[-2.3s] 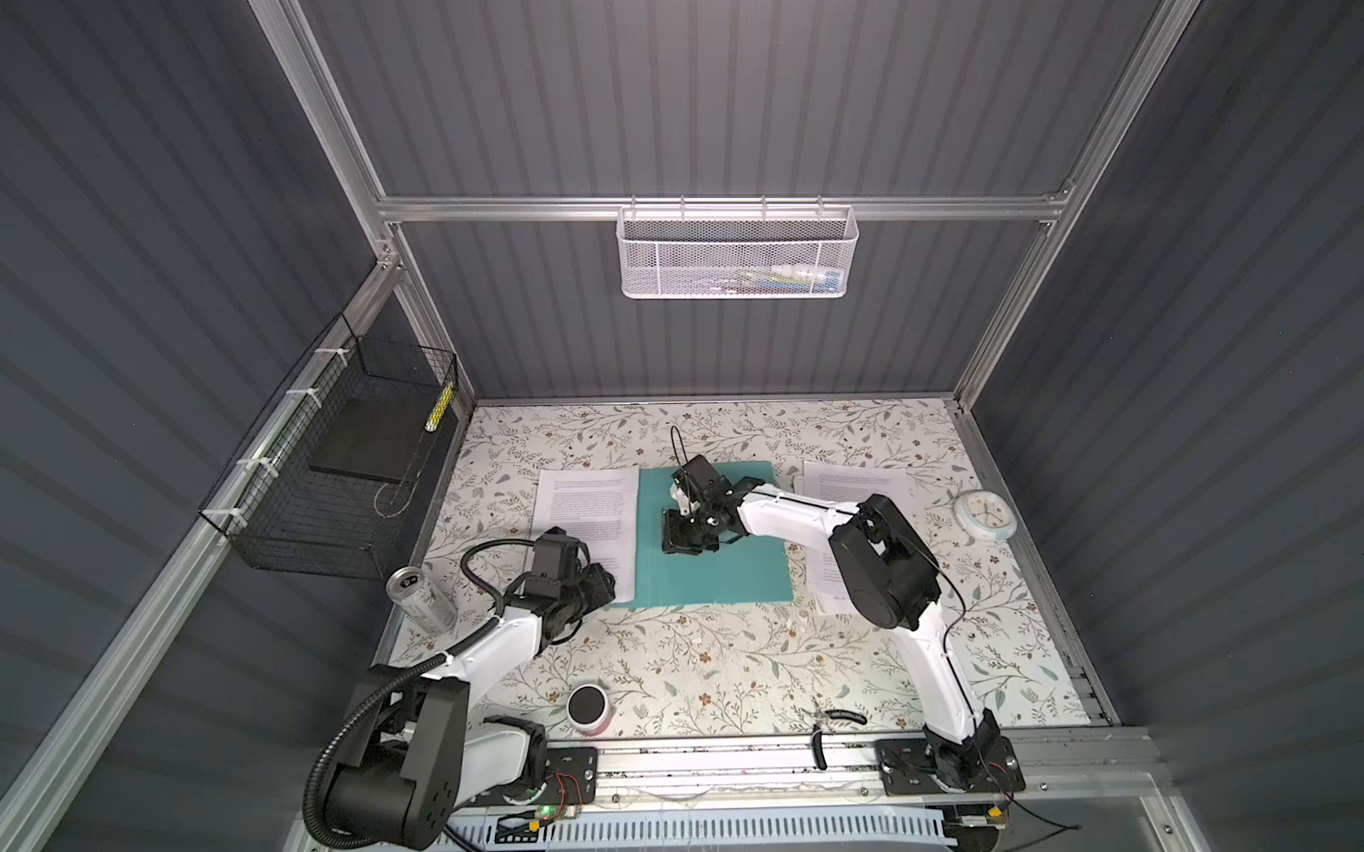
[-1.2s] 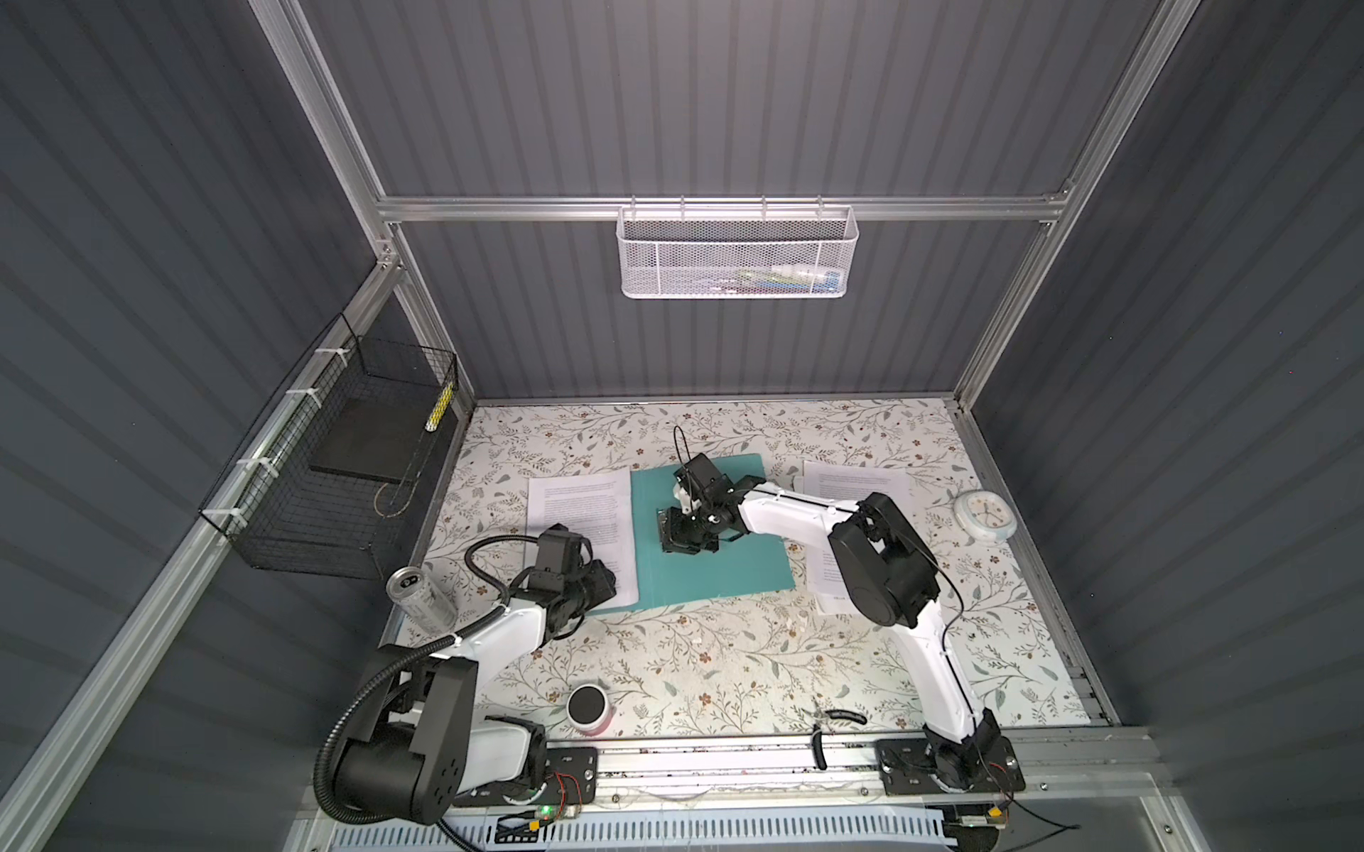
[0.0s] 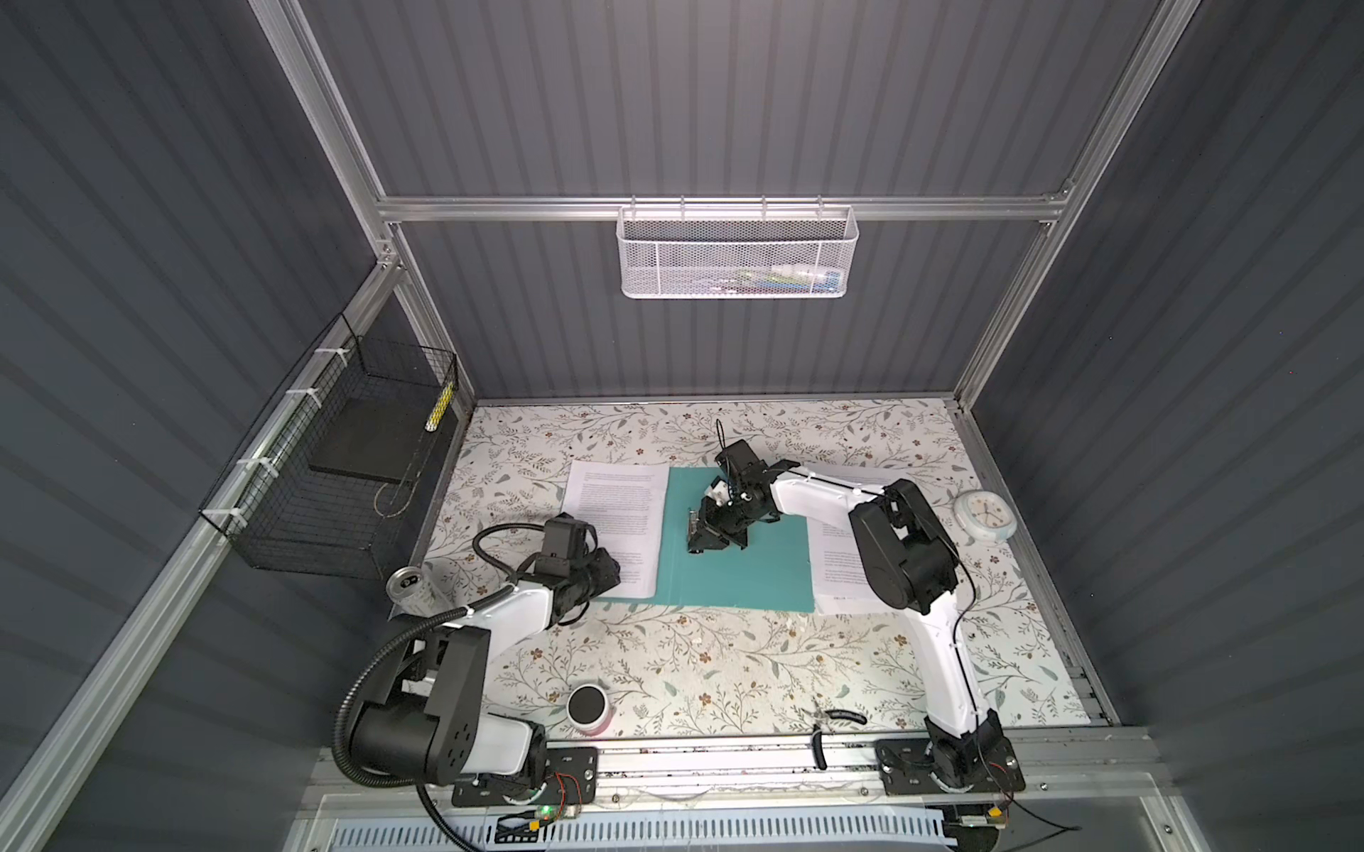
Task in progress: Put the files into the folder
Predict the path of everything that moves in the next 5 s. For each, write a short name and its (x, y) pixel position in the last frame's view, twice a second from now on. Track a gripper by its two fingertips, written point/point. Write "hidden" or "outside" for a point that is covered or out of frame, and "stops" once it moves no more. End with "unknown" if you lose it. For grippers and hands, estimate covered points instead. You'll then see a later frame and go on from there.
robot's left gripper: (599, 577)/(616, 567) (601, 575)/(617, 566) (602, 572)/(618, 563) (602, 572)/(619, 563) (599, 576)/(616, 566) (599, 576)/(616, 566) (589, 579)/(616, 565) (610, 525)/(646, 512) (633, 529)/(669, 518) stops
robot's right gripper: (690, 546)/(691, 547) (695, 542)/(696, 542) (699, 529)/(700, 530) (692, 497)/(706, 505) (706, 537)/(706, 537) (676, 502)/(676, 502) (711, 465)/(716, 469) (786, 474)/(810, 482) (720, 495)/(744, 499) (683, 499)/(705, 502) (668, 513)/(691, 516)

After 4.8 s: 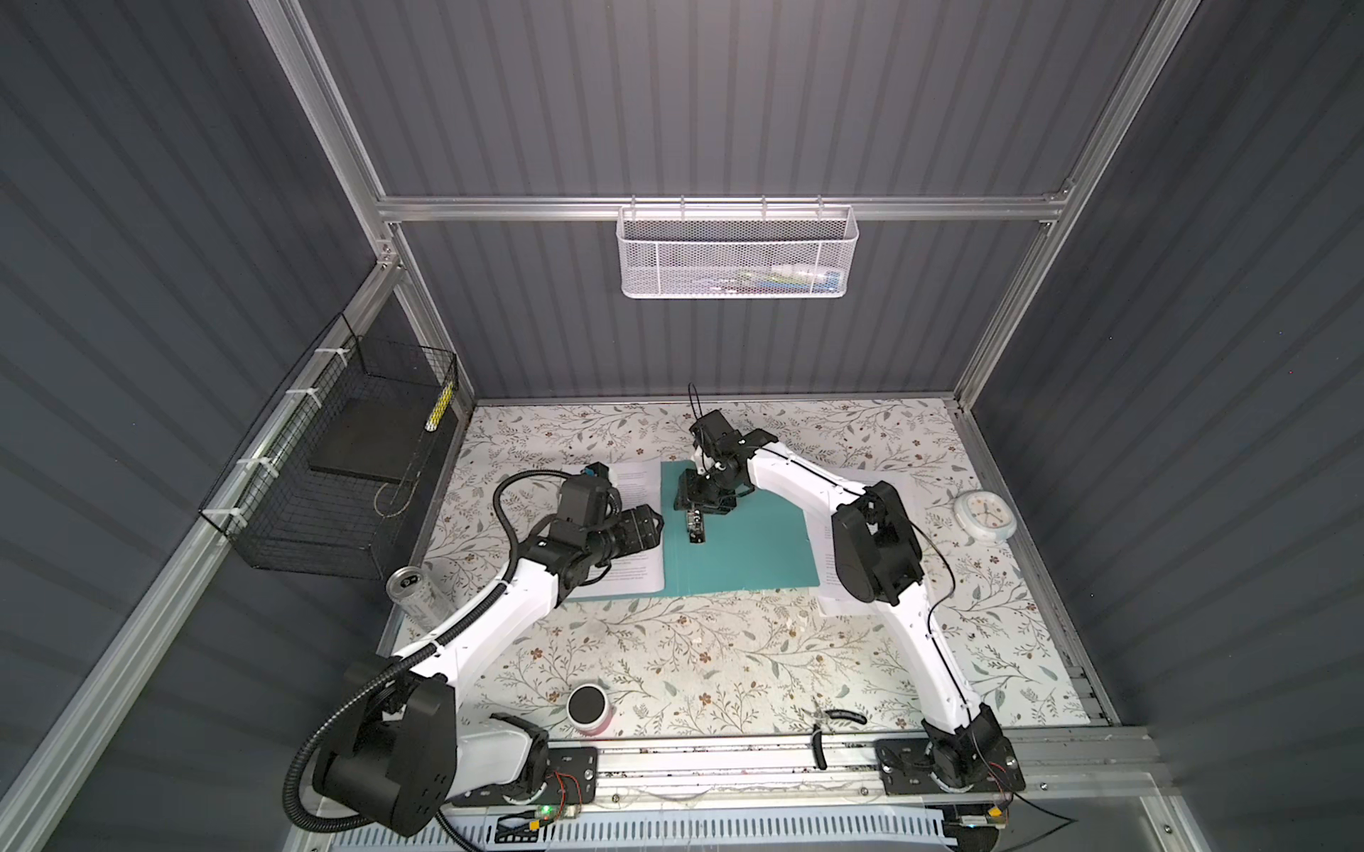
robot's left gripper: (625, 532)/(662, 522) (624, 532)/(662, 522) (679, 487)/(716, 481) (769, 443)/(798, 442) (798, 468)/(819, 467) (810, 470)/(829, 466) (803, 483)/(821, 482) (800, 478)/(823, 478) (806, 476)/(822, 476) stops
robot's right gripper: (673, 508)/(695, 511) (665, 524)/(688, 528) (768, 495)/(793, 506) (821, 499)/(846, 511) (846, 497)/(870, 511) (846, 518)/(870, 531) (847, 523)/(870, 537) (842, 519)/(866, 534) stops

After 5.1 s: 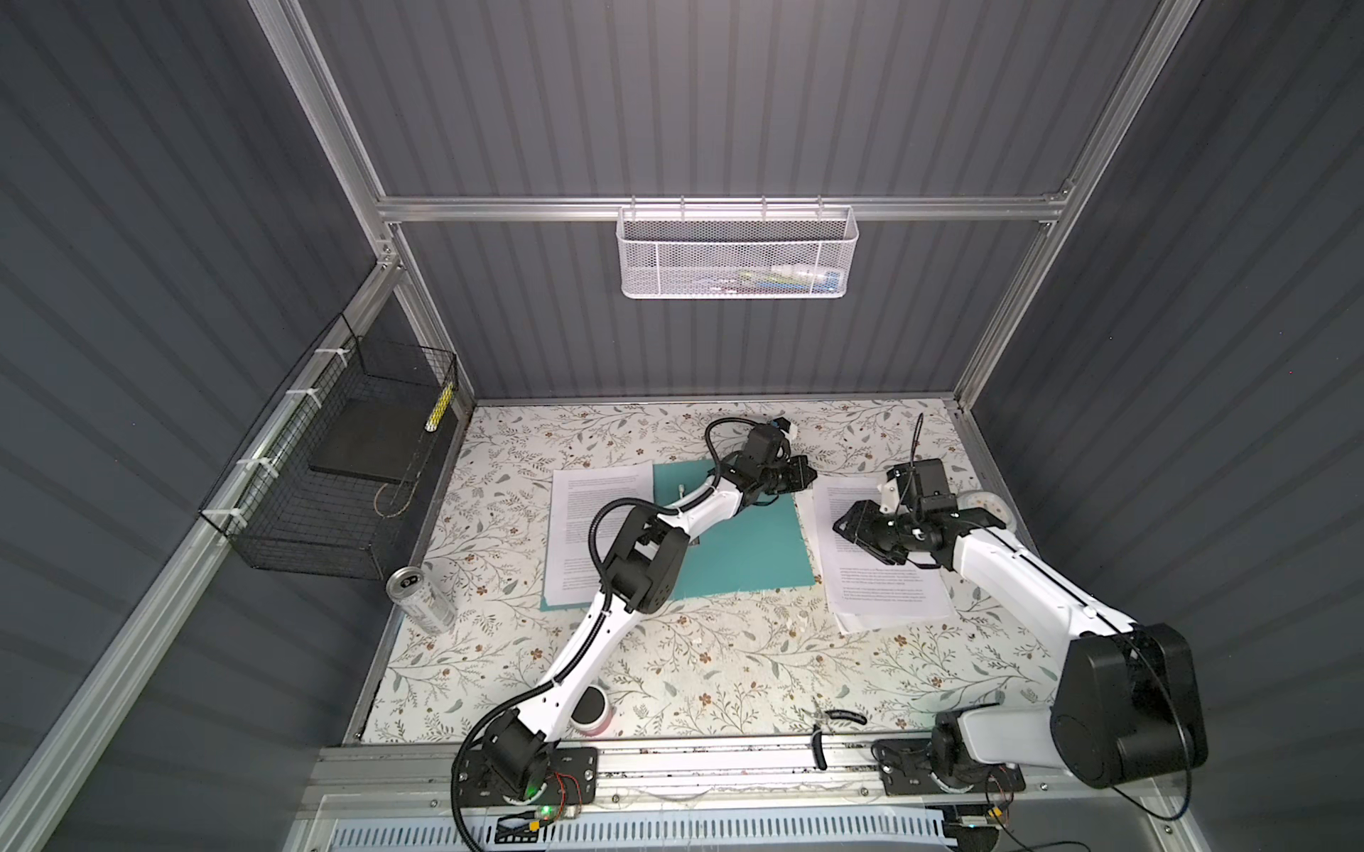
white sheet with dense text: (878, 547) (859, 538) (808, 523) (746, 526) stops
robot's left gripper: (816, 475)/(817, 475) (812, 467)/(812, 467) (755, 430)/(756, 430) (694, 454)/(694, 454) (696, 459)/(697, 459) (683, 456)/(684, 456) (701, 462)/(702, 462) (691, 471)/(692, 471) (685, 468)/(686, 468) stops
robot's right gripper: (835, 526)/(857, 540) (837, 511)/(858, 524) (834, 507)/(855, 520) (798, 530)/(820, 539) stops

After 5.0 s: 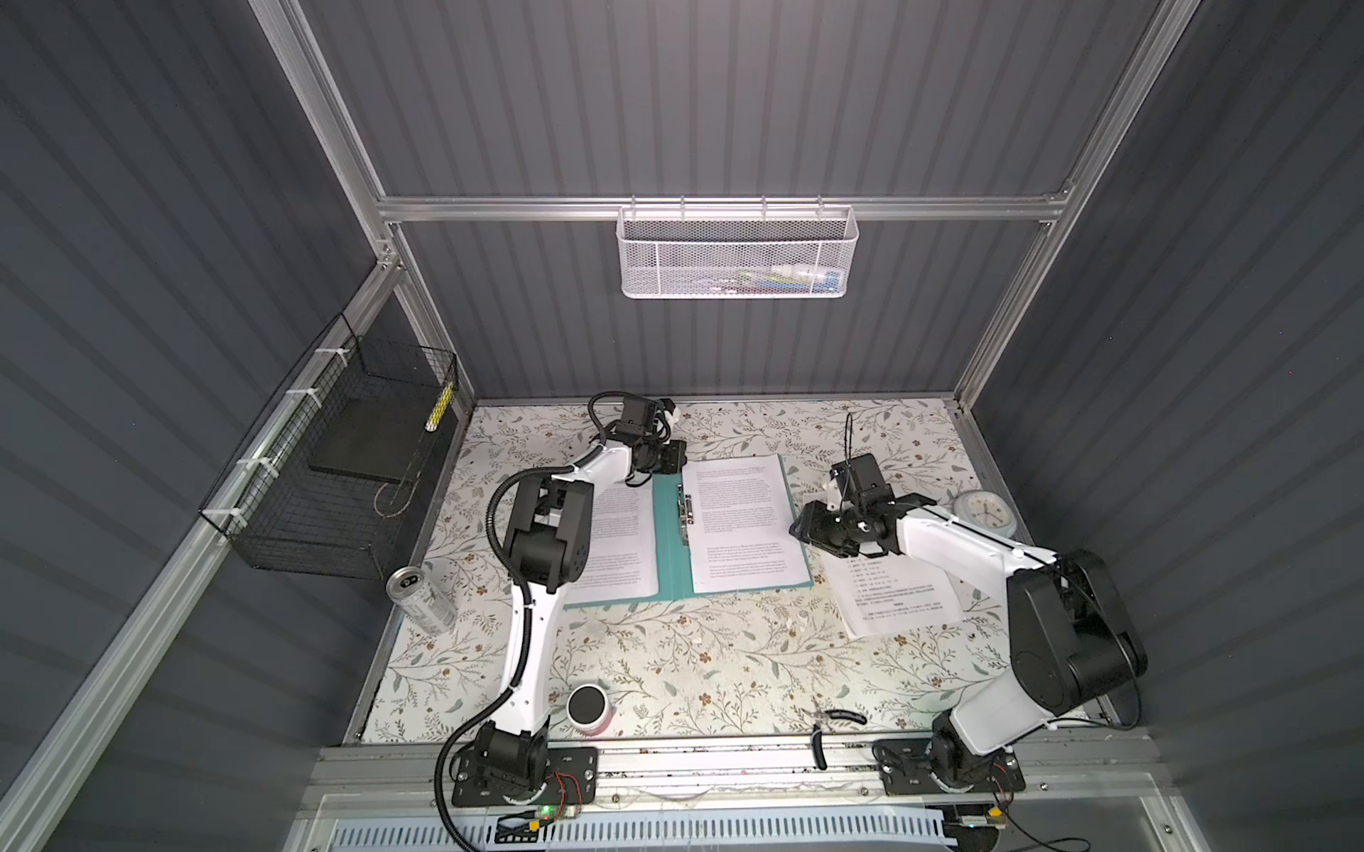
white sheet with bold heading: (882, 560) (882, 560) (882, 560) (882, 560) (882, 560) (882, 560) (884, 560) (893, 567) (873, 551) (840, 533) (758, 503)
robot's left gripper: (685, 460)/(686, 460) (659, 453)/(695, 453) (750, 415)/(789, 422) (784, 484)/(819, 488) (797, 486)/(819, 487) (806, 493)/(818, 494) (808, 493)/(823, 494) (818, 502)/(819, 502) (822, 497)/(822, 497) (821, 436)/(822, 436) (730, 412)/(731, 412)
robot's right gripper: (790, 530)/(811, 539) (797, 530)/(819, 539) (843, 501)/(866, 513) (851, 512)/(874, 525) (850, 514)/(873, 527) (850, 517)/(872, 531) (850, 515)/(872, 529) (850, 518)/(872, 532) (851, 517)/(872, 531) (849, 509)/(870, 522) (839, 505)/(859, 518)

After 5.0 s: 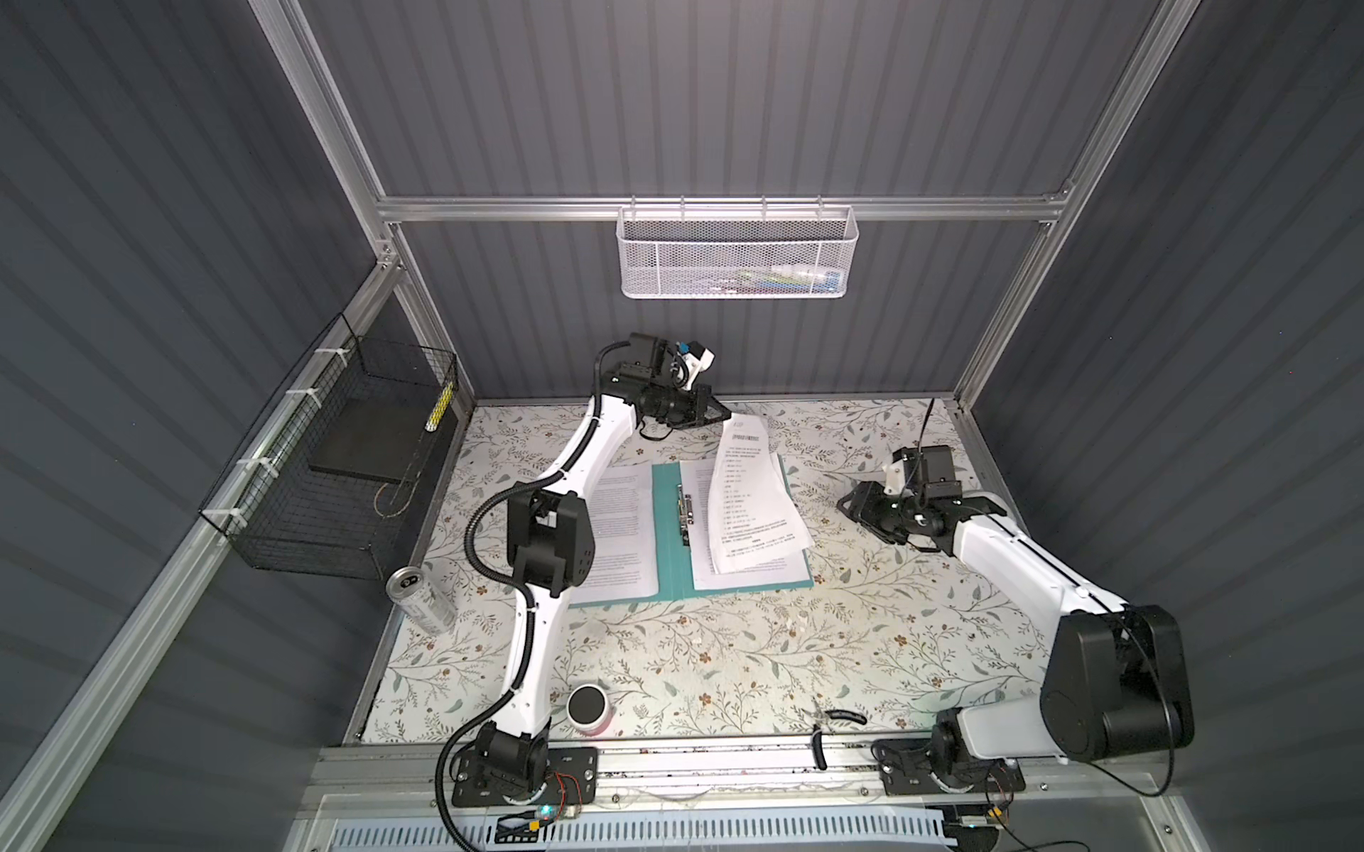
white sheet with bold heading: (752, 501) (765, 520) (763, 518) (762, 518) (760, 520) stops
robot's left gripper: (730, 415)/(731, 415) (713, 445)/(713, 445) (712, 443)/(712, 443) (713, 444)/(713, 444) (713, 447)/(713, 447) (713, 448)/(713, 448) (713, 453)/(713, 453) (718, 453)/(718, 453) (718, 458)/(718, 458) (717, 456)/(717, 456) (695, 459)/(724, 450)
robot's right gripper: (838, 504)/(857, 518) (820, 515)/(840, 527) (810, 525)/(832, 536) (796, 523)/(815, 534) (798, 523)/(806, 528) (794, 523)/(800, 528) (788, 537)/(794, 541) (794, 534)/(795, 534) (801, 535)/(802, 536) (801, 543)/(802, 544) (801, 535)/(817, 544)

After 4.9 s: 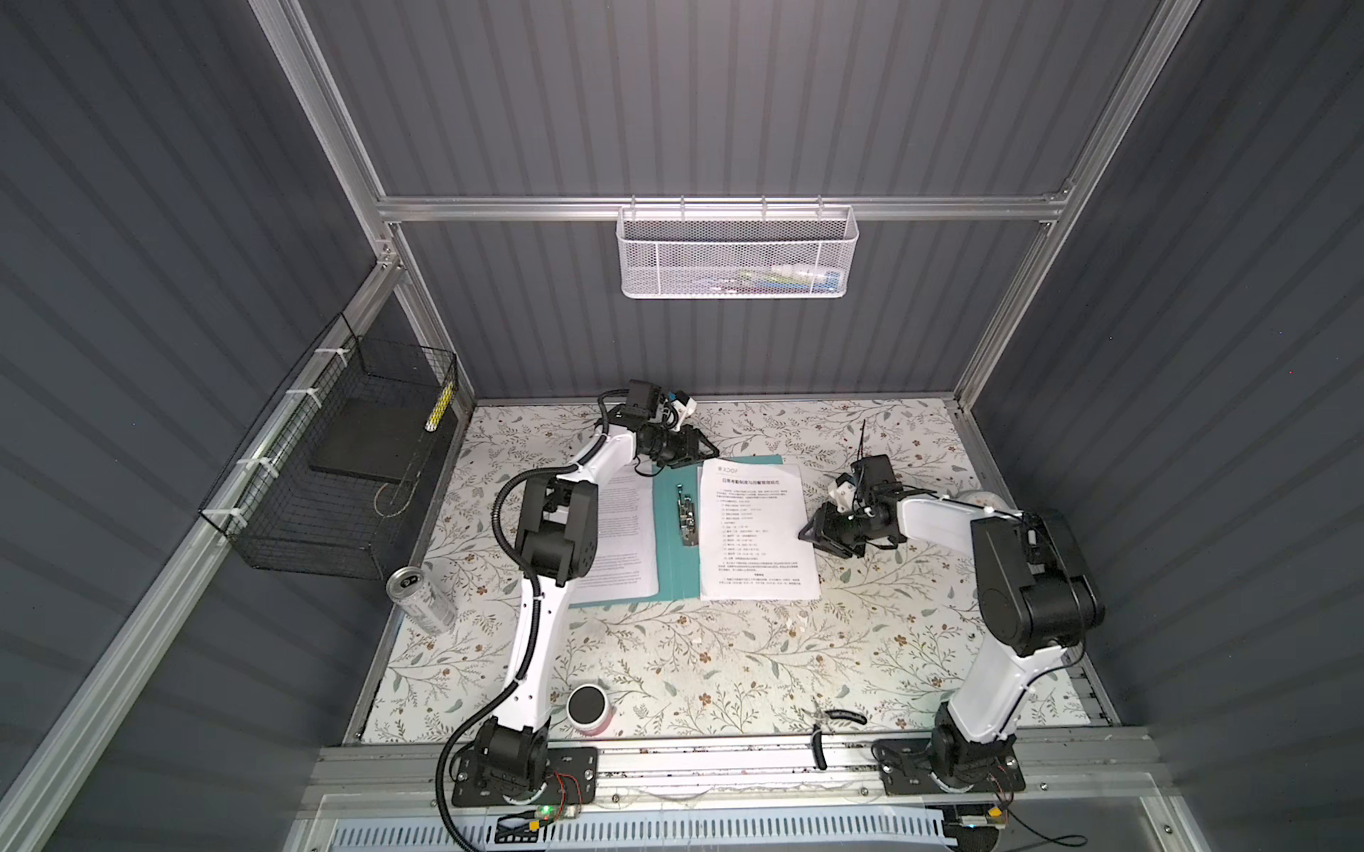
robot's left gripper: (706, 457)/(719, 453) (689, 471)/(719, 462) (692, 476)/(719, 468) (693, 477)/(719, 469) (693, 477)/(720, 469) (687, 460)/(719, 452) (679, 438)/(713, 434) (678, 446)/(712, 441) (678, 453)/(712, 448) (677, 465)/(711, 459) (677, 469)/(710, 463)
robot's right gripper: (799, 536)/(813, 545) (794, 523)/(811, 532) (780, 516)/(793, 527) (777, 512)/(789, 522) (777, 501)/(789, 509) (772, 499)/(789, 506) (769, 497)/(789, 501) (765, 495)/(786, 498) (763, 484)/(784, 487) (780, 524)/(804, 529) (772, 532)/(795, 538)

